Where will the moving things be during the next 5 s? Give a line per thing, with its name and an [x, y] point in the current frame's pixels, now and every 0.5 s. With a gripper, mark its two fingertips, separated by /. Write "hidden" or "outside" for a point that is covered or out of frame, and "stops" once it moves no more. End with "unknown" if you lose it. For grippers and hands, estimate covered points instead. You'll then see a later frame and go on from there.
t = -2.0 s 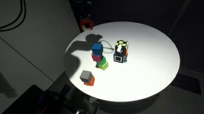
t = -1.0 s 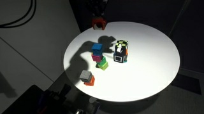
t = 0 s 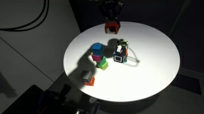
orange plush cube with number six: [112, 27] [116, 32] [119, 36] [120, 37] stops
gripper: [115, 23]/[110, 23] [118, 28]/[114, 28] [122, 33]/[117, 33] [123, 32]/[119, 32] [124, 34]/[120, 34] [123, 36]/[119, 36] [126, 34]/[114, 33] [127, 31]/[113, 31] [126, 27]/[112, 26] [118, 28]/[104, 28] [112, 34]/[98, 34]

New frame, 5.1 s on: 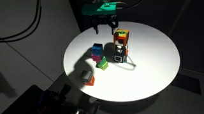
blue block: [97, 49] [97, 49] [97, 49] [97, 49] [97, 49] [97, 49] [96, 49] [93, 45] [89, 42] [85, 40] [84, 41]
gripper: [112, 34]/[98, 34] [108, 38]/[95, 38] [104, 43]/[92, 41] [104, 44]/[91, 42] [104, 45]/[91, 43] [103, 49]/[91, 46] [101, 53]/[92, 51] [99, 51]/[91, 50] [94, 45]/[86, 44] [89, 42]/[82, 42] [88, 43]/[82, 43]

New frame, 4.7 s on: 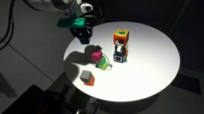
blue block: [84, 39] [84, 42] [85, 45] [85, 46] [84, 48] [82, 49] [83, 51] [84, 54] stops
gripper: [89, 42]/[82, 42] [89, 45]/[82, 44] [90, 47]/[83, 47] [89, 49]/[83, 48] [87, 49]/[81, 49] [86, 51]/[80, 51] [87, 53]/[81, 54] [88, 54]/[81, 55] [88, 53]/[79, 54] [90, 51]/[80, 51] [92, 46]/[82, 46]

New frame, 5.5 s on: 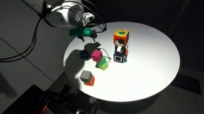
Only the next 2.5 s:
gripper: [94, 41]/[84, 42] [95, 41]/[84, 41] [91, 41]/[80, 40] [88, 40]/[77, 39] [87, 37]/[75, 36] [86, 37]/[75, 36]

